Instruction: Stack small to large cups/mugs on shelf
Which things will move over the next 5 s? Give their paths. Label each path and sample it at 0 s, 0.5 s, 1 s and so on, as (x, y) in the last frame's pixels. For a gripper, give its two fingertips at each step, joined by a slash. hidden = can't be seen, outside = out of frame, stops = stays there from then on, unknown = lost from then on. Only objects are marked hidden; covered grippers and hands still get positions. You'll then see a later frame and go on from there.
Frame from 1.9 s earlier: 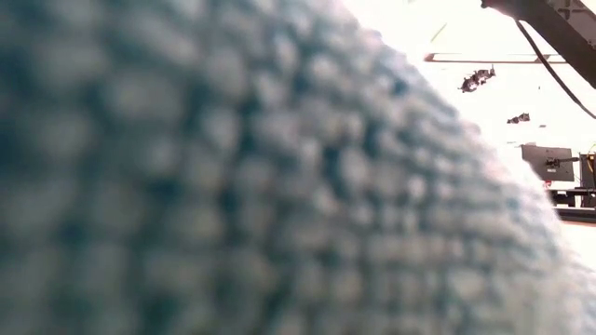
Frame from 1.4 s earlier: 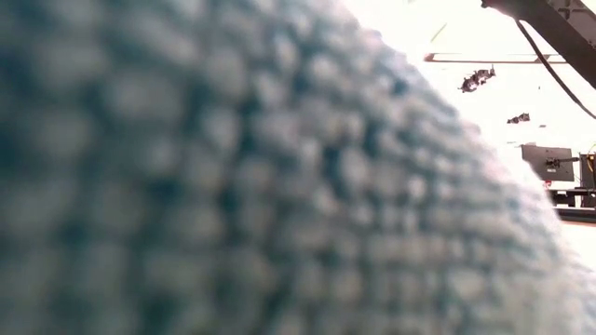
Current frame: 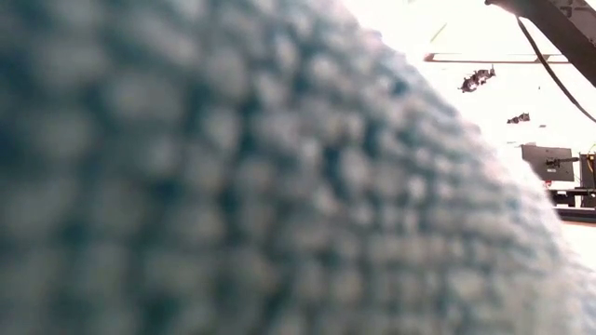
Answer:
robot's right gripper: (311, 90)/(311, 90) (311, 90)/(311, 90) (316, 87)/(316, 87) (321, 56)/(321, 56) (338, 36)/(338, 36) (347, 30)/(347, 30) (351, 28)/(351, 28) (350, 22)/(350, 22) (352, 16)/(352, 16) outside outside

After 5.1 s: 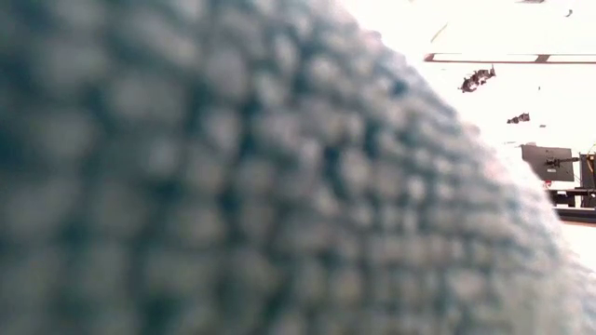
translucent purple cup: hidden hidden (359, 4) (371, 8) (381, 15) (383, 24) (385, 41) (389, 57) hidden hidden hidden
robot's right gripper: outside outside outside outside outside (404, 7)/(404, 7) (399, 31)/(399, 31) (404, 58)/(404, 58) (400, 64)/(400, 64) (394, 68)/(394, 68) (391, 67)/(391, 67)

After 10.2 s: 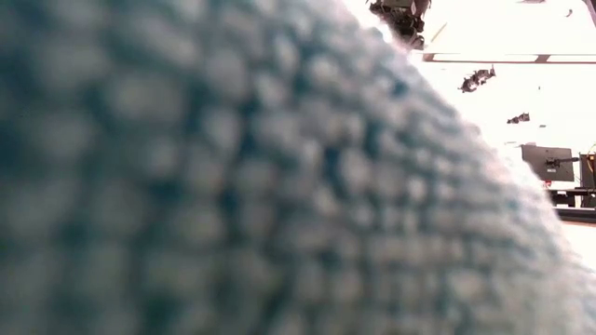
robot's right gripper: (393, 69)/(393, 69) (393, 70)/(393, 70) (392, 69)/(392, 69) (392, 69)/(392, 69) (391, 68)/(393, 70) (389, 68)/(390, 69) (391, 70)/(392, 71) (386, 75)/(388, 76) (383, 77)/(385, 78) stops

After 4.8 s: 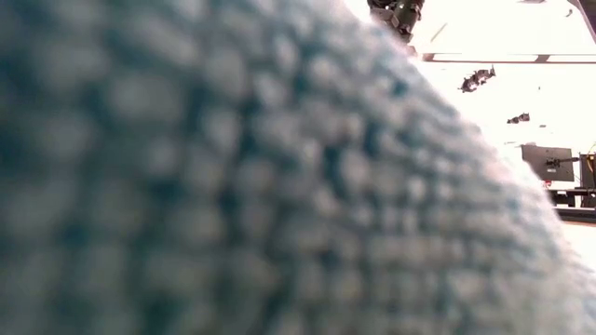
robot's right gripper: (379, 76)/(380, 78) (379, 76)/(380, 78) (378, 76)/(379, 77) (375, 75)/(377, 77) (373, 77)/(375, 79) (376, 78)/(377, 79) (375, 77)/(378, 79) (375, 76)/(378, 80) (374, 75)/(378, 79) (378, 63)/(382, 67) (387, 42)/(390, 47)

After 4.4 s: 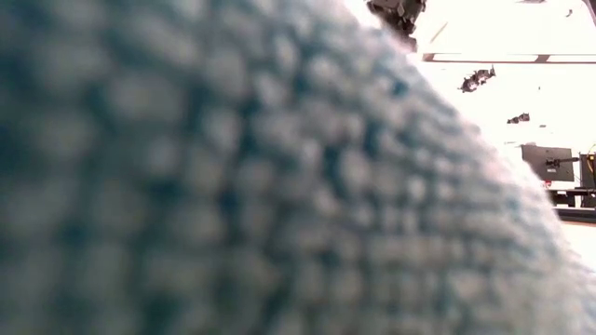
robot's left gripper: (158, 63)/(156, 50) (159, 63)/(157, 50) (159, 63)/(158, 51) (159, 63)/(158, 50) (159, 63)/(157, 50) (160, 60)/(159, 47) (162, 57)/(161, 43) (164, 59)/(163, 45) (166, 60)/(166, 47) stops
robot's right gripper: (378, 65)/(381, 69) (384, 47)/(387, 52) (402, 20)/(404, 26) (424, 2)/(425, 8) outside outside outside outside outside outside outside

